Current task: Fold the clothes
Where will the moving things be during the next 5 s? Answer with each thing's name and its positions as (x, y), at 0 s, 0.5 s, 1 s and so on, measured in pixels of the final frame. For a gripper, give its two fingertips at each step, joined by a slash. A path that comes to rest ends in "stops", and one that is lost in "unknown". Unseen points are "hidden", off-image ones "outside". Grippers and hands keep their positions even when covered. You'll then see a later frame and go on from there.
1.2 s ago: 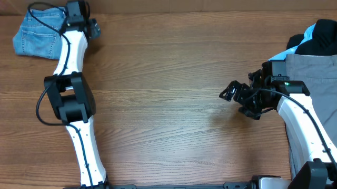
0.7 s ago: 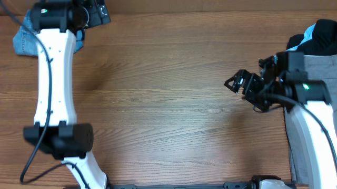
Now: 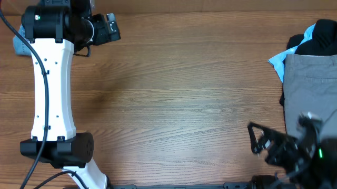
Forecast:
robot's left gripper: (91, 40)/(119, 31) (89, 38)/(119, 30) (89, 38)/(119, 30) (89, 38)/(119, 30) (89, 38)/(118, 30) (89, 38)/(118, 30) (89, 38)/(118, 30) (89, 38)/(118, 30) (88, 42)/(118, 34) (102, 51)/(132, 46) (89, 90)/(119, 85)
robot's right gripper: (251, 126)/(276, 135) (270, 122)/(295, 133) (268, 127)/(293, 139) (268, 123)/(293, 135) (250, 105)/(274, 109) (241, 105)/(264, 105) (237, 108)/(264, 106) stops

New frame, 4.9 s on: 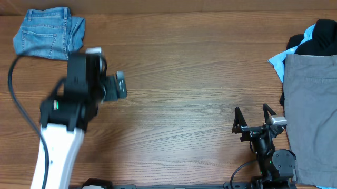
robot's left gripper: (90, 86)/(121, 81) (83, 108)/(112, 102) (78, 110)/(105, 103) (81, 113)/(108, 108) (83, 113)/(111, 110) stops

